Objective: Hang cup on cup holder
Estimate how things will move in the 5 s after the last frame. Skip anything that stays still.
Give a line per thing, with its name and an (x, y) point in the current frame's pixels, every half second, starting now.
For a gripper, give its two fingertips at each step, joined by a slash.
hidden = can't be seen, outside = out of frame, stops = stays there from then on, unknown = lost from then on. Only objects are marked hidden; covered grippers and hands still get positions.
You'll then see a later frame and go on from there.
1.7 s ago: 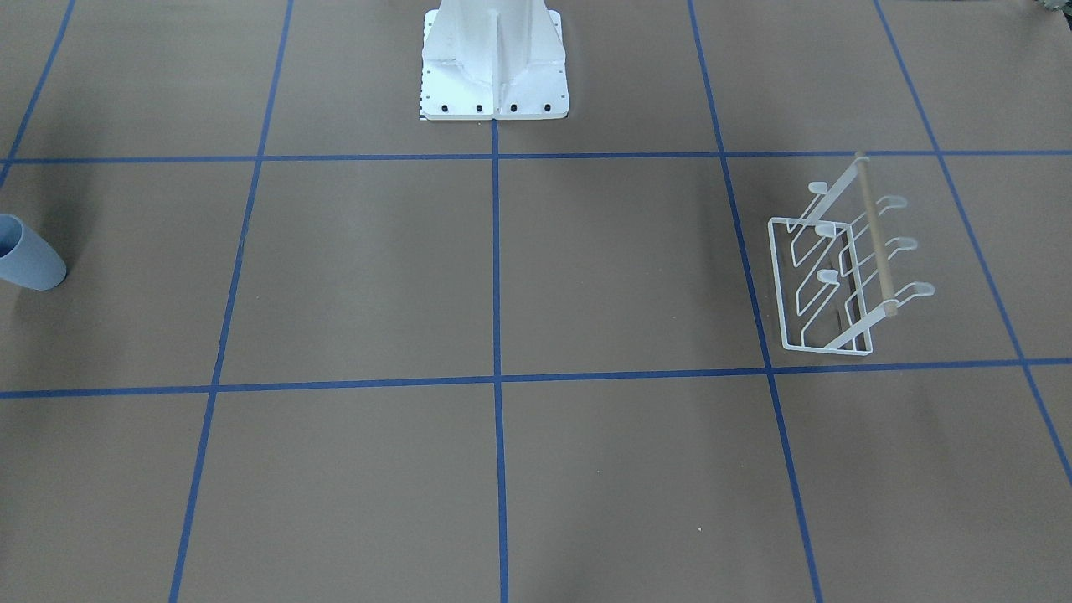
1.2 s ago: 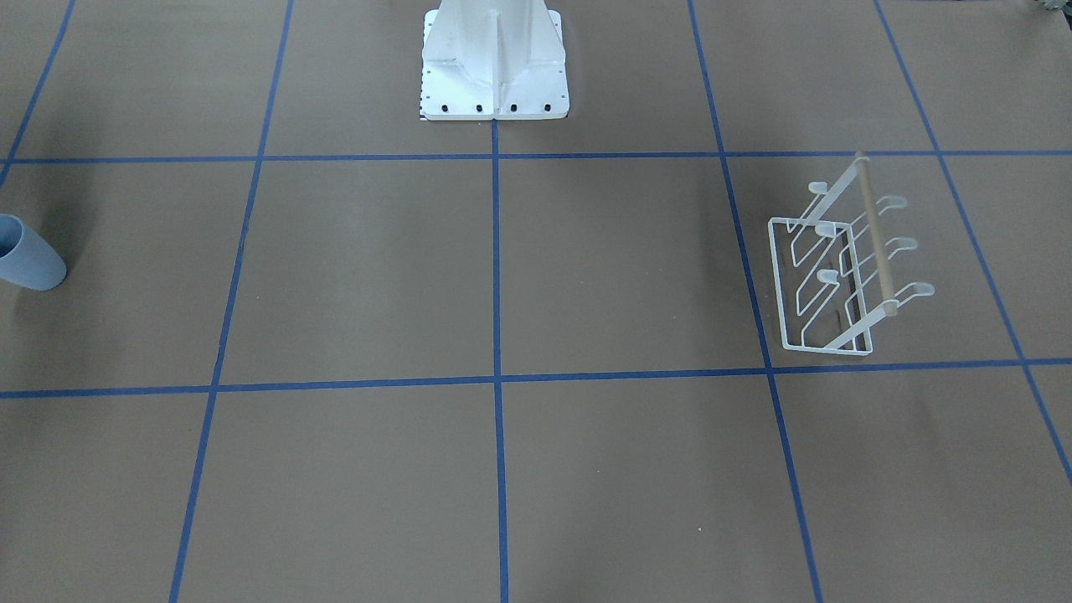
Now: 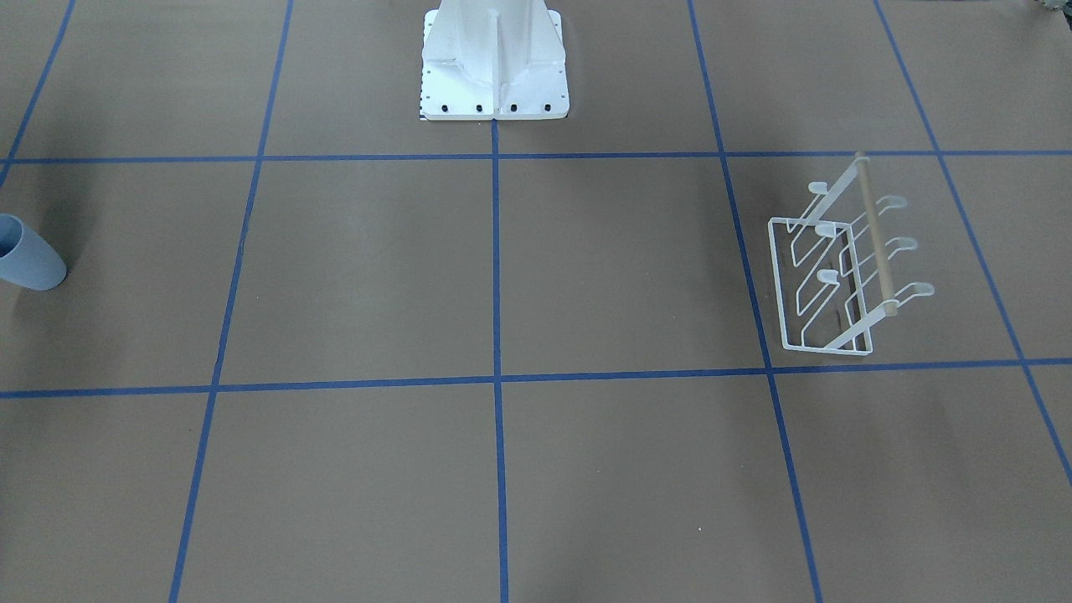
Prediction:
light blue cup: (27, 253) (27, 253) (27, 253) (27, 253) (25, 252) (24, 252) (23, 248) (39, 234) (72, 226) (59, 297) (121, 311)
robot's left gripper: outside outside outside outside outside outside outside outside outside outside/(1070, 243) outside/(1066, 257)
robot's right gripper: outside outside outside outside (1, 245)/outside outside outside (8, 243)/(5, 244) (59, 220)/(57, 221) (28, 300)/(25, 301) (75, 336)/(72, 337)

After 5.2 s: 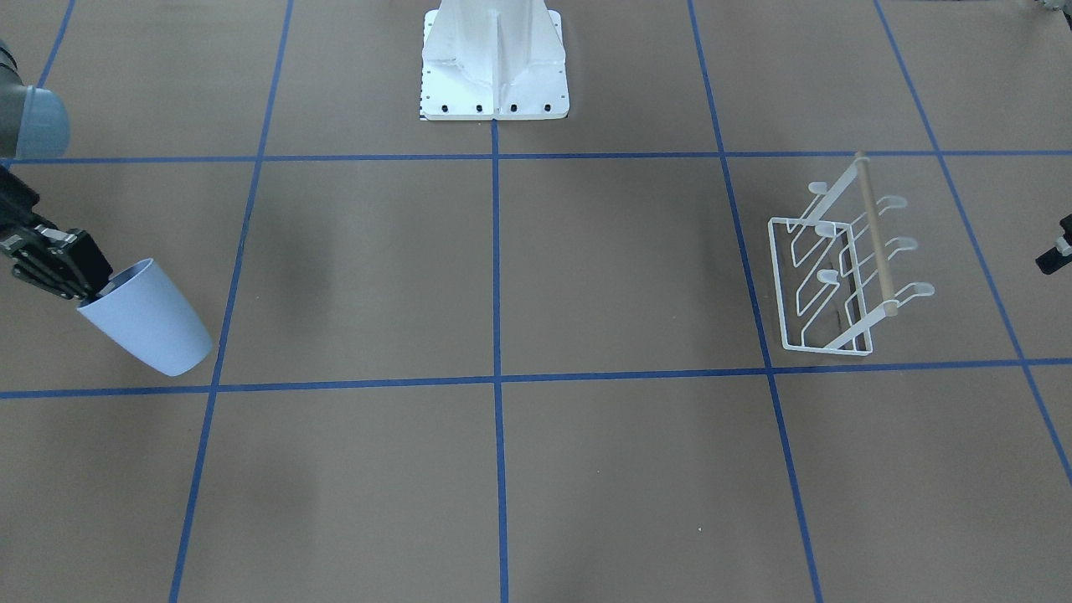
light blue cup: (147, 317) (263, 261) (350, 209) (438, 157) (477, 118) (505, 83) (515, 69) (526, 56) (535, 45) (540, 43) (545, 41)
robot's left gripper: outside/(1047, 270) (934, 309)/(888, 293) (798, 292)/(754, 273) (701, 242)/(673, 218) (636, 202)/(627, 173) (605, 162)/(604, 131) (599, 119)/(612, 86) (591, 102)/(608, 71) (577, 89)/(591, 59) (572, 83)/(585, 51) (566, 74)/(578, 44)
robot's right gripper: (129, 320)/(127, 321) (254, 265)/(252, 266) (358, 210)/(357, 211) (424, 170)/(423, 171) (459, 126)/(458, 128) (489, 94)/(488, 96) (503, 64)/(502, 66) (506, 58)/(506, 60) (521, 64)/(521, 65) (528, 60)/(528, 62) (531, 57)/(531, 59)

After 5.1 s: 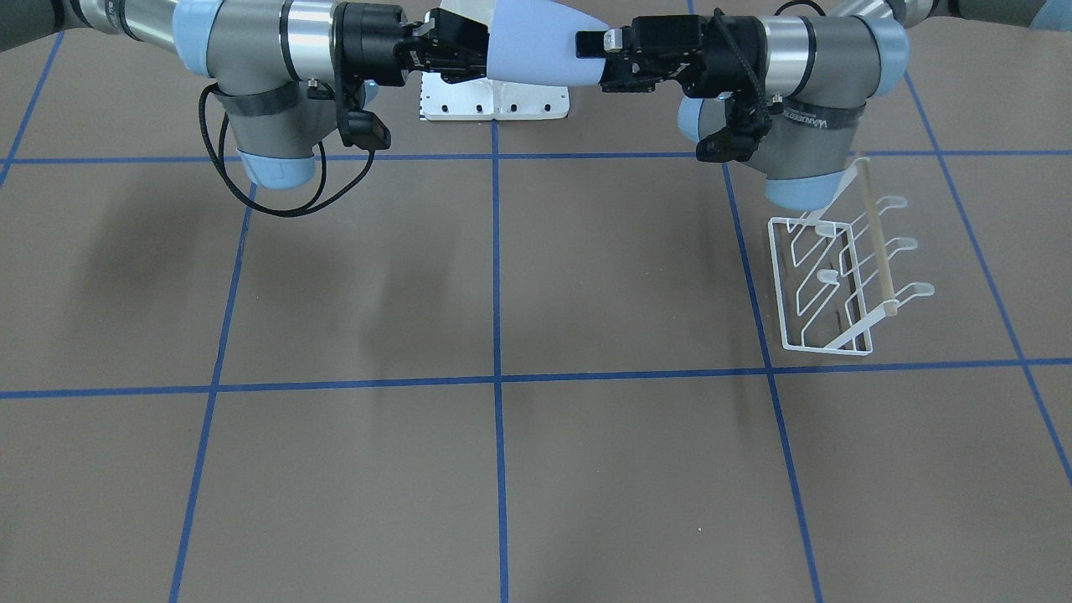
light blue cup: (546, 40) (557, 53) (602, 86) (743, 178) (837, 232) (887, 252) (920, 267) (888, 263) (857, 258) (842, 259) (838, 265)
robot's left gripper: (565, 73)/(576, 44) (566, 72)/(575, 49) (605, 97)/(618, 74) (746, 180)/(758, 148) (925, 269)/(916, 244) (998, 290)/(963, 275) (965, 246)/(911, 243) (900, 236)/(849, 238) (885, 243)/(835, 244) (885, 252)/(834, 253) (870, 256)/(821, 257)
robot's right gripper: (531, 57)/(531, 59) (508, 47)/(509, 70) (406, 63)/(419, 103) (318, 131)/(322, 180) (216, 230)/(195, 270) (74, 302)/(20, 331) outside outside outside outside (5, 294)/outside

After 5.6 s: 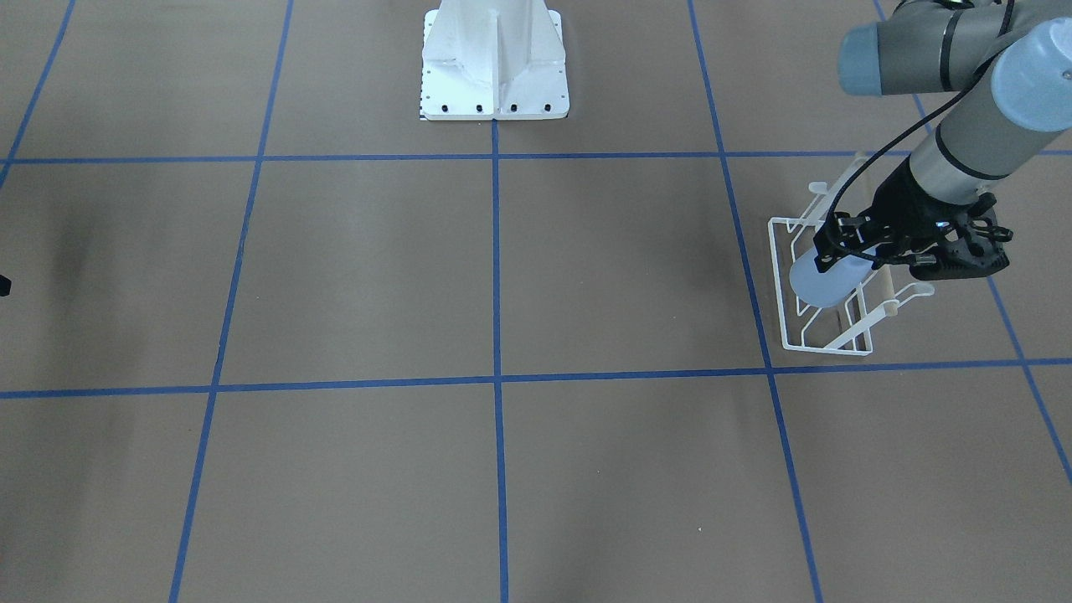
light blue cup: (833, 271) (820, 280) (808, 290) stops
robot's left gripper: (872, 266)/(824, 268) (872, 268)/(820, 270) (906, 255)/(838, 248) (1051, 249)/(973, 235) outside outside outside outside outside outside outside
robot's right gripper: (10, 294)/outside (10, 295)/outside outside outside outside outside outside outside outside outside outside

